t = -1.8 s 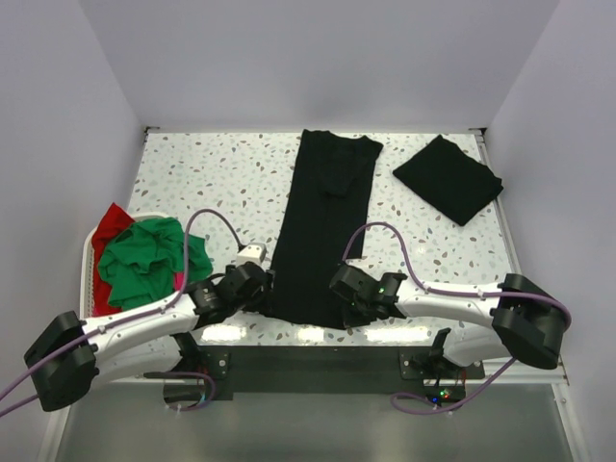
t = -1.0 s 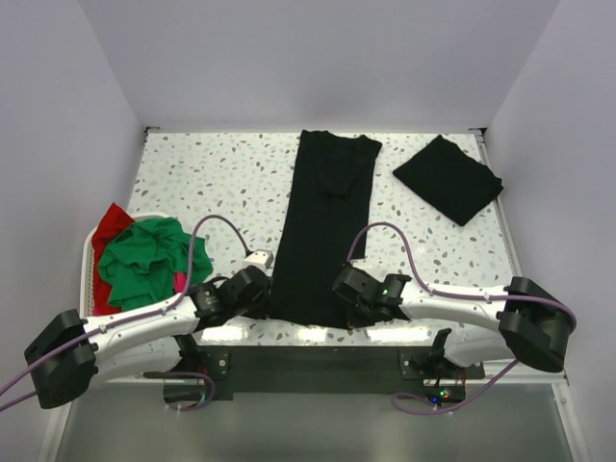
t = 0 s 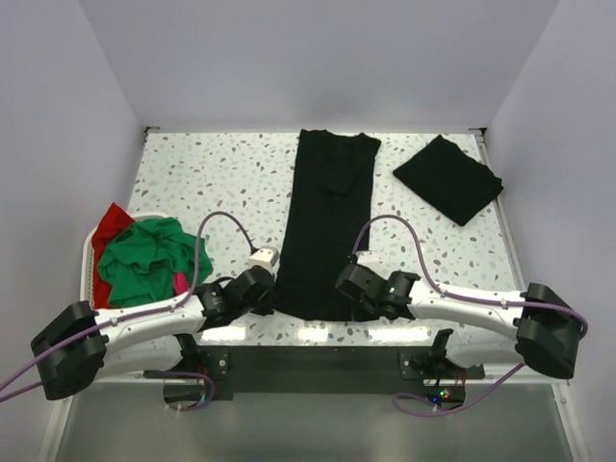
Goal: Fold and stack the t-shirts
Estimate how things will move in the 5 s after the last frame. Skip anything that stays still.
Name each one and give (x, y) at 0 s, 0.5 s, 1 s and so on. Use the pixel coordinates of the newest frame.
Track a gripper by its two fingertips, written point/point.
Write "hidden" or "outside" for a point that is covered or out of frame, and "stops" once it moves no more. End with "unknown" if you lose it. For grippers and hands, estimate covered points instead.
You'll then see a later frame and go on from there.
black t-shirt: (327, 227) (333, 206) (333, 198) (333, 191) (333, 188) (333, 188) (333, 188) (333, 188) (333, 188) (333, 188) (332, 207)
robot's left gripper: (275, 300)/(275, 300) (290, 255)/(290, 255) (300, 215)/(300, 215) (298, 196)/(298, 196) (299, 184)/(299, 184) (278, 177)/(305, 177) (266, 219)/(290, 220) (272, 226)/(295, 229) (276, 233)/(296, 235) (291, 234)/(293, 234) (292, 254)/(292, 254)
robot's right gripper: (356, 314)/(356, 314) (364, 267)/(364, 267) (368, 220)/(368, 220) (365, 202)/(365, 202) (367, 192)/(367, 192) (357, 179)/(383, 181) (364, 229)/(382, 232) (365, 236)/(377, 237) (365, 240)/(375, 242) (368, 242)/(369, 243) (369, 262)/(369, 262)

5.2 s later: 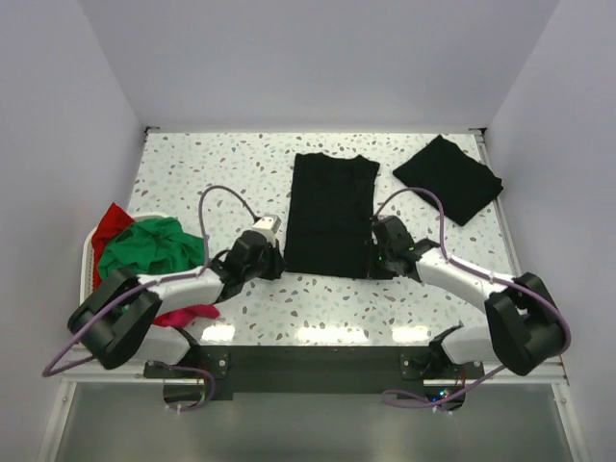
black t-shirt: (331, 217) (330, 236) (333, 236) (335, 229) (338, 224) (338, 220) stops
robot's left gripper: (286, 264)/(286, 264) (276, 279)/(276, 279) (281, 258)/(281, 258) (289, 227)/(289, 227) (292, 208)/(292, 208) (292, 194)/(292, 194) (271, 180)/(293, 179) (273, 194)/(295, 194) (279, 202)/(301, 203) (287, 201)/(302, 202) (297, 206)/(297, 206)
robot's right gripper: (367, 276)/(367, 276) (373, 295)/(373, 295) (385, 268)/(385, 268) (391, 230)/(391, 230) (388, 200)/(388, 200) (381, 184)/(381, 184) (358, 170)/(387, 172) (361, 196)/(390, 198) (362, 210)/(389, 212) (365, 203)/(388, 208) (361, 204)/(381, 211)

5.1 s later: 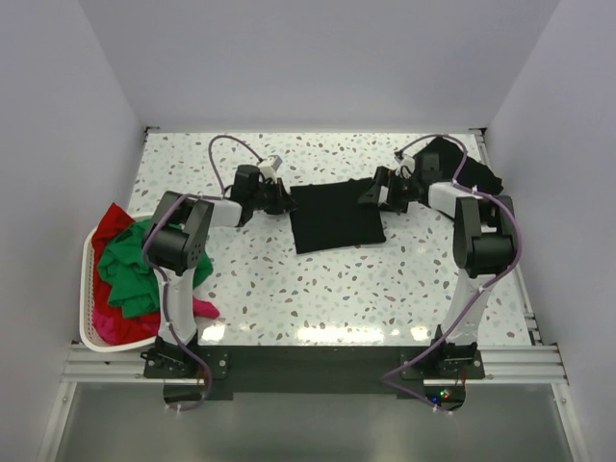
black t-shirt: (336, 216) (336, 217) (338, 218) (350, 204) (374, 174) (394, 158) (415, 150) (429, 150) (439, 154) (446, 168) (448, 177)
robot's left gripper: (297, 206)/(297, 206) (297, 207)/(297, 207) (294, 206)/(302, 207) (282, 205)/(298, 205) (279, 204)/(295, 204) stops
robot's right gripper: (359, 202)/(378, 209) (354, 202)/(365, 206) (356, 210)/(357, 210) (369, 192)/(370, 193) (393, 158)/(393, 158) (410, 138)/(411, 138) (429, 128)/(430, 129) (444, 119)/(445, 119) (461, 121)/(461, 121) (465, 154)/(465, 155) (472, 163)/(488, 173)

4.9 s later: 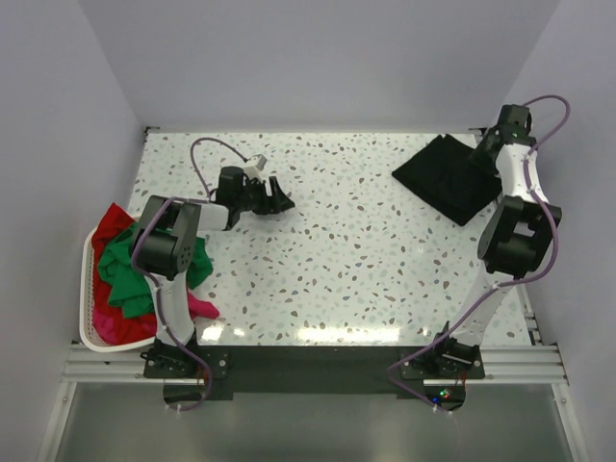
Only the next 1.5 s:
robot's left gripper: (278, 204)/(294, 204) (267, 192)/(286, 192) (230, 182)/(257, 181) (208, 198)/(237, 193)
robot's right gripper: (473, 164)/(481, 169) (476, 175)/(506, 194) (404, 192)/(434, 200) (396, 195)/(424, 201)

